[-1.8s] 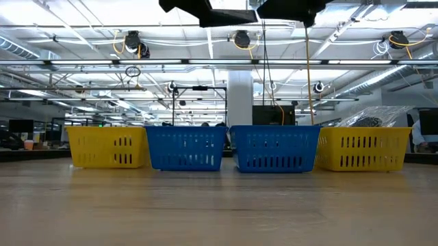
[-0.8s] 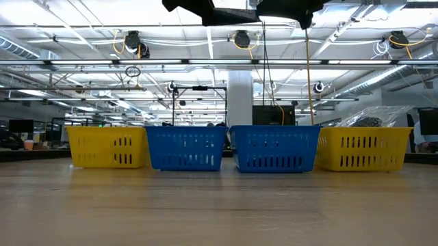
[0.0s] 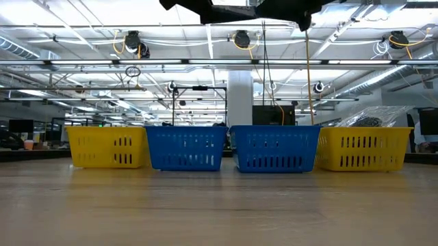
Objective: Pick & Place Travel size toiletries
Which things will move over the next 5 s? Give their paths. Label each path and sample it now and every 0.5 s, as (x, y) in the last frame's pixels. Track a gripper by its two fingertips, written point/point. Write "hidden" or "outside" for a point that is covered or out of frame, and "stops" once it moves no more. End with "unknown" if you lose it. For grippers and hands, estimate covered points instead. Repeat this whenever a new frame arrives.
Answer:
black toiletry bottle: (231, 14) (236, 10) (237, 16) (257, 56) (276, 93) (272, 103) hidden hidden hidden hidden hidden
robot's left gripper: (214, 12)/(215, 17) (219, 9)/(220, 13) (219, 9)/(221, 17) (214, 13)/(220, 27) (216, 31)/(224, 39) (221, 32)/(230, 38) (221, 31)/(231, 37) (221, 31)/(231, 37) (222, 30)/(232, 35) stops
robot's right gripper: (258, 12)/(259, 15) (252, 7)/(252, 10) (254, 14)/(254, 14) (273, 47)/(273, 47) (293, 81)/(293, 81) (292, 92)/(292, 92) (288, 90)/(287, 93) (276, 98)/(277, 100) (285, 119)/(286, 121) (279, 133)/(281, 134) (280, 145)/(282, 146)

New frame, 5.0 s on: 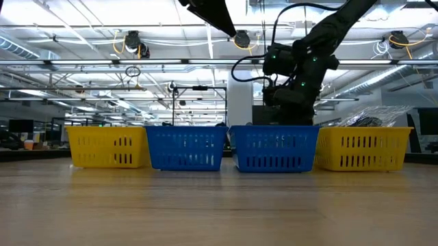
white toiletry tube: hidden hidden hidden hidden hidden (262, 115) (261, 68) (261, 53) (260, 44) stops
robot's left gripper: (225, 30)/(235, 34) (225, 30)/(235, 34) (225, 30)/(235, 34) (225, 30)/(235, 34) (225, 30)/(235, 34) (225, 30)/(235, 34) (225, 34)/(236, 38) (237, 46)/(252, 39) (242, 50)/(256, 38) (250, 46)/(261, 31) (252, 43)/(255, 40)
robot's right gripper: (280, 145)/(282, 146) (282, 145)/(284, 147) (283, 158)/(285, 159) (284, 158)/(286, 159) (285, 158)/(285, 159) (277, 120)/(278, 121) (280, 75)/(280, 77) (281, 64)/(281, 65) (281, 58)/(282, 58) stops

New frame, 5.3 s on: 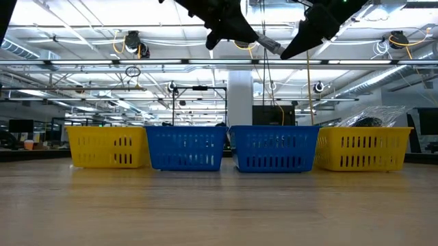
white toiletry tube: (264, 42) (267, 41) (244, 54) (205, 71) (198, 71) (183, 95) (172, 116) hidden hidden hidden hidden
robot's left gripper: (256, 39)/(256, 38) (256, 39)/(256, 39) (234, 51)/(234, 51) (196, 63)/(196, 63) (187, 62)/(188, 62) (177, 83)/(178, 82) (186, 84)/(189, 82) (195, 92)/(202, 90) (194, 125)/(206, 124) (197, 130)/(216, 126) (193, 150)/(213, 148)

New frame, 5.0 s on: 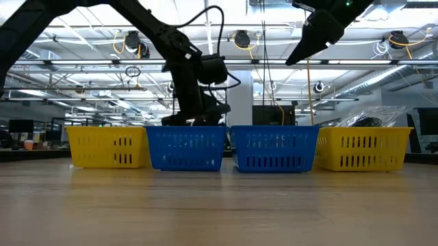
grey toiletry bottle: hidden hidden hidden hidden hidden (173, 125) (150, 108) (126, 107) (115, 119) hidden hidden
robot's left gripper: (193, 150)/(213, 148) (191, 161)/(211, 160) (191, 162)/(211, 161) (191, 163)/(203, 163) (181, 153)/(193, 153) (167, 135)/(179, 136) (142, 113)/(153, 117) (124, 109)/(136, 114) (101, 130)/(113, 138) (107, 128)/(122, 138) (108, 124)/(123, 134)

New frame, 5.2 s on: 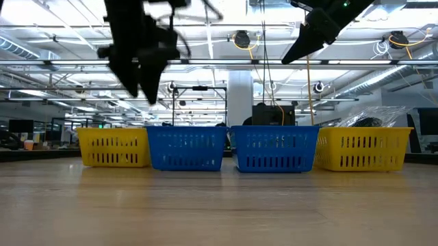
robot's left gripper: (133, 100)/(149, 105) (166, 49)/(168, 44) (139, 41)/(138, 34) (117, 53)/(115, 46) (107, 60)/(104, 53) (107, 71)/(107, 67) stops
robot's right gripper: (284, 62)/(284, 62) (283, 61)/(283, 61) (293, 46)/(293, 48) (324, 39)/(324, 42) (338, 44)/(337, 48) (337, 72)/(335, 74) (337, 83)/(335, 85) stops

